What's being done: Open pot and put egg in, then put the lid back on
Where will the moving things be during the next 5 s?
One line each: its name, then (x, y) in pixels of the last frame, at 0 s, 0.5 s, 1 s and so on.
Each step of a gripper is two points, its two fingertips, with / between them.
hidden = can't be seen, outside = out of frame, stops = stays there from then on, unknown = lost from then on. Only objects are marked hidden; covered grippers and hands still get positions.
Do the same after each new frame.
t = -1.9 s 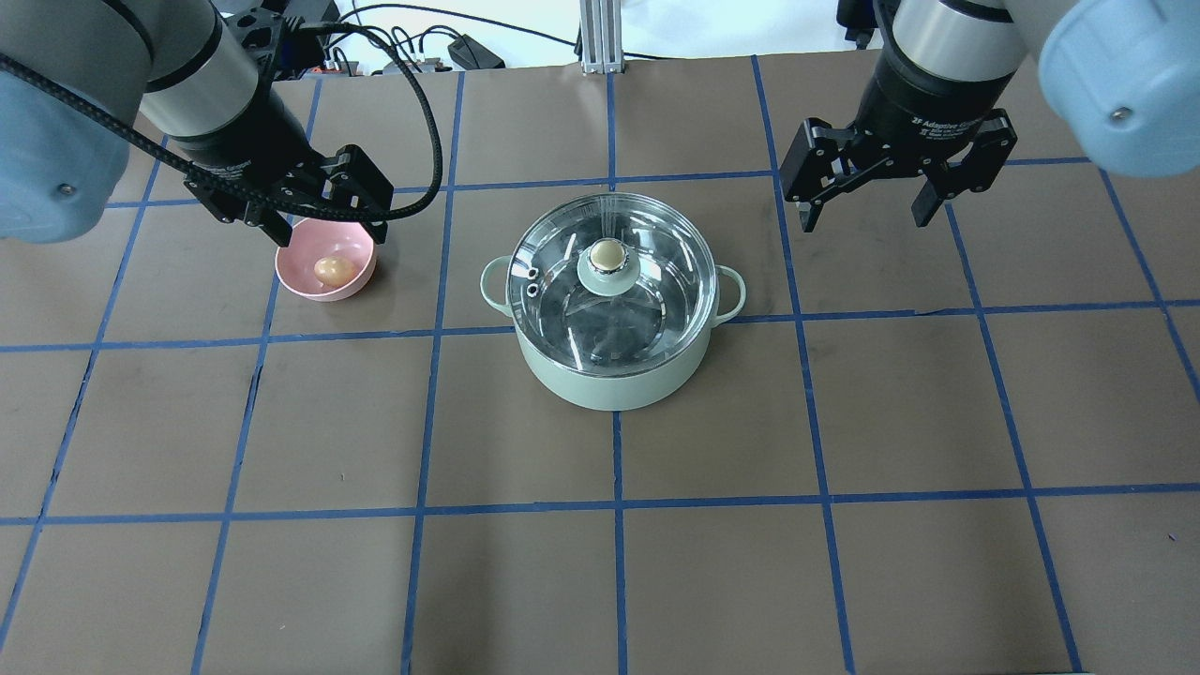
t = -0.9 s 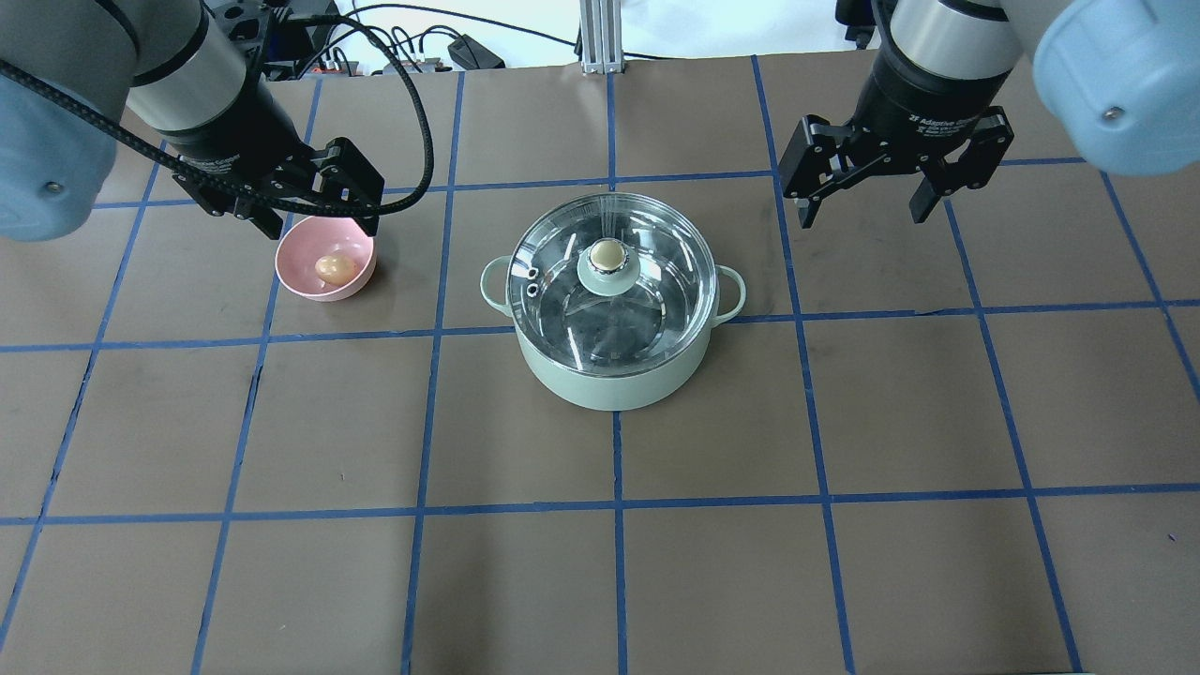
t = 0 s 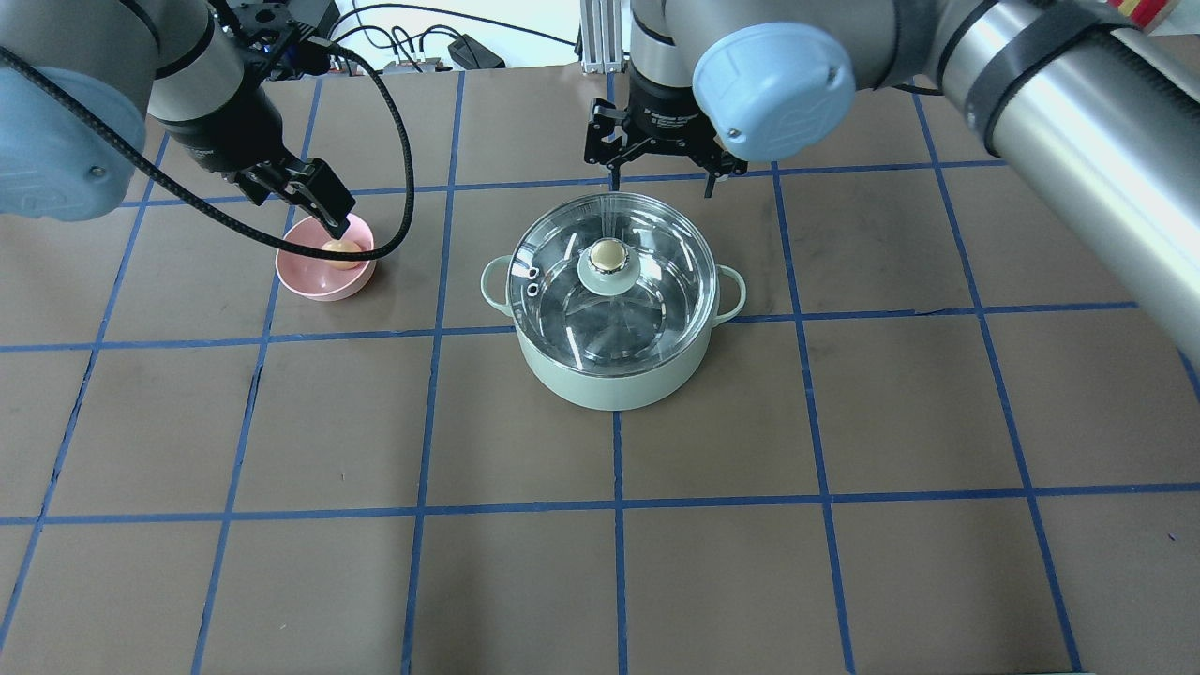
glass pot lid: (611, 283) (611, 283) (611, 283) (608, 283) (611, 278) (649, 261) (740, 261) (832, 261) (860, 262) stops
robot's left gripper: (268, 202)/(340, 232) (283, 199)/(328, 250) (293, 183)/(316, 243) (277, 182)/(292, 241) (292, 183)/(304, 239) (298, 183)/(308, 236) (312, 194)/(318, 244) (320, 210)/(324, 254) (323, 218)/(325, 261) (326, 227)/(327, 270) (330, 233)/(329, 276)
robot's right gripper: (622, 183)/(707, 191) (580, 224)/(659, 231) (565, 253)/(642, 258) (572, 258)/(629, 262) (583, 258)/(625, 260) (609, 234)/(654, 237) (720, 210)/(772, 215) (823, 222)/(880, 225) (835, 231)/(892, 233) stops

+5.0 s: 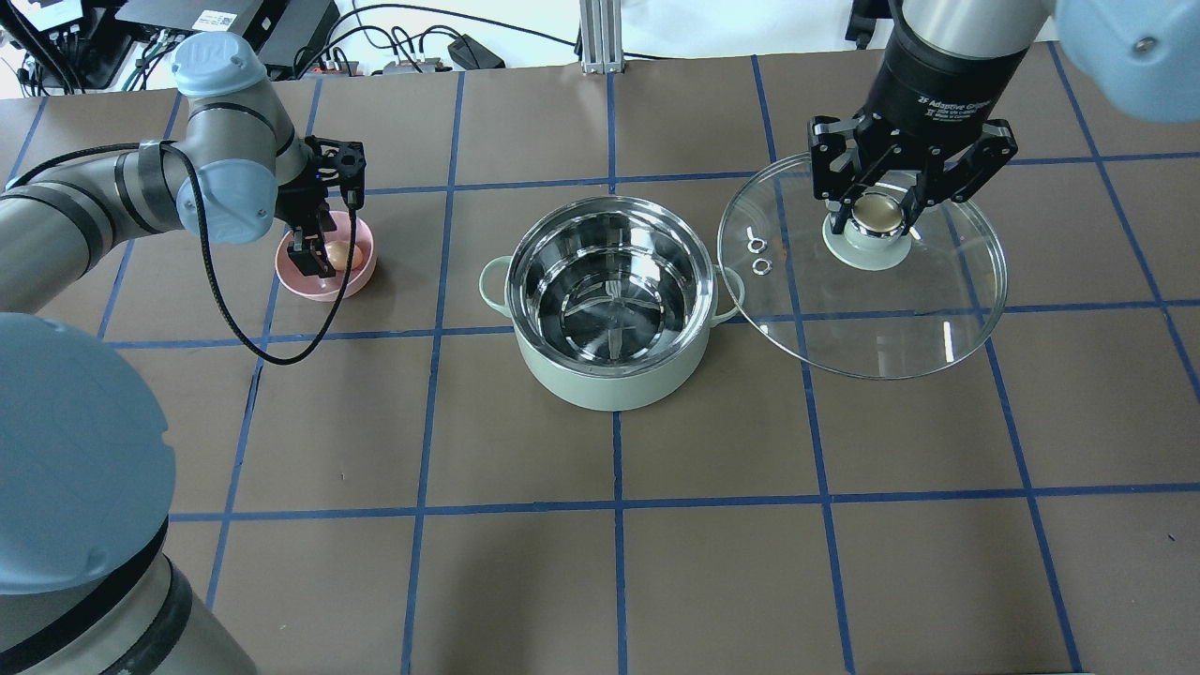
brown egg: (337, 257) (337, 257) (339, 257) (341, 259) (339, 263) (331, 259) (311, 237) (333, 218) (447, 228) (561, 238) (585, 262)
robot's left gripper: (330, 233)/(329, 276) (334, 238)/(333, 281) (336, 243)/(335, 285) (339, 247)/(337, 289) (337, 256)/(336, 287) (325, 255)/(324, 280) (308, 236)/(307, 262) (312, 201)/(313, 231) (442, 180)/(441, 217) (553, 222)/(552, 259) (578, 255)/(576, 288)

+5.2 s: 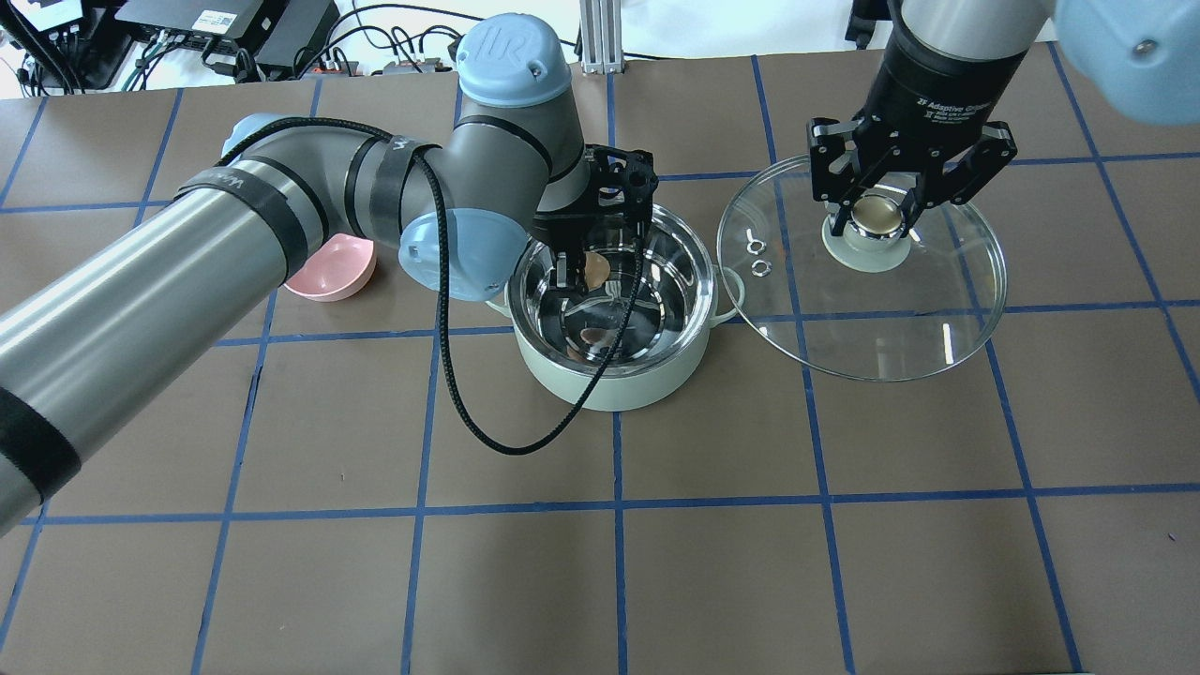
glass pot lid: (863, 264) (863, 264) (860, 262) (855, 257) (780, 229) (671, 243) (615, 271) (607, 283) stops
brown egg: (591, 270) (605, 282) (609, 287) (609, 283) (611, 289) (612, 298) (613, 309) (610, 306) (605, 297) (606, 301) (611, 307)
robot's left gripper: (582, 259)/(580, 292) (595, 268)/(593, 299) (592, 247)/(592, 296) (543, 192)/(564, 263) (472, 172)/(527, 231) (385, 192)/(461, 227) (311, 233)/(396, 253) (287, 250)/(374, 265) stops
robot's right gripper: (834, 233)/(891, 235) (833, 233)/(890, 236) (833, 233)/(890, 236) (830, 228)/(887, 232) (755, 200)/(807, 204) (634, 213)/(680, 218) (585, 243)/(629, 248) (580, 258)/(622, 262) stops

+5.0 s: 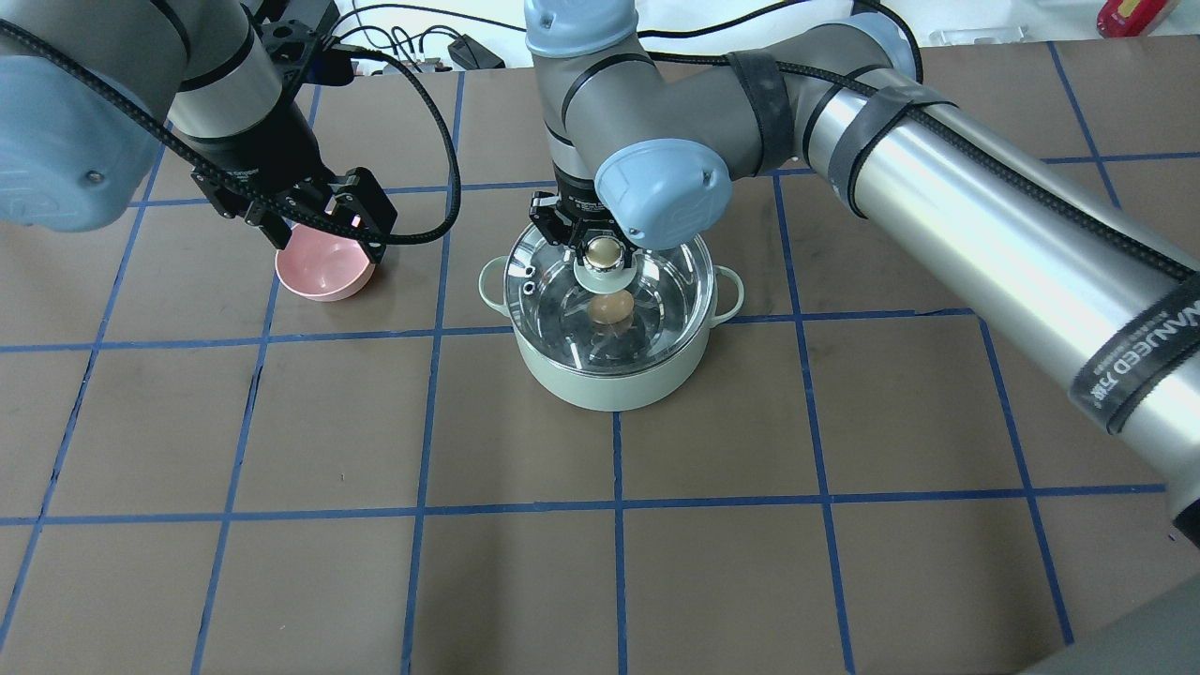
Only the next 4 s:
robot's right gripper: (582, 259)/(623, 262) (583, 258)/(625, 261) (580, 259)/(628, 262) (568, 250)/(645, 255) (605, 223)/(691, 230) (702, 204)/(802, 210) (826, 211)/(933, 211) (841, 234)/(947, 232) (840, 235)/(946, 234)

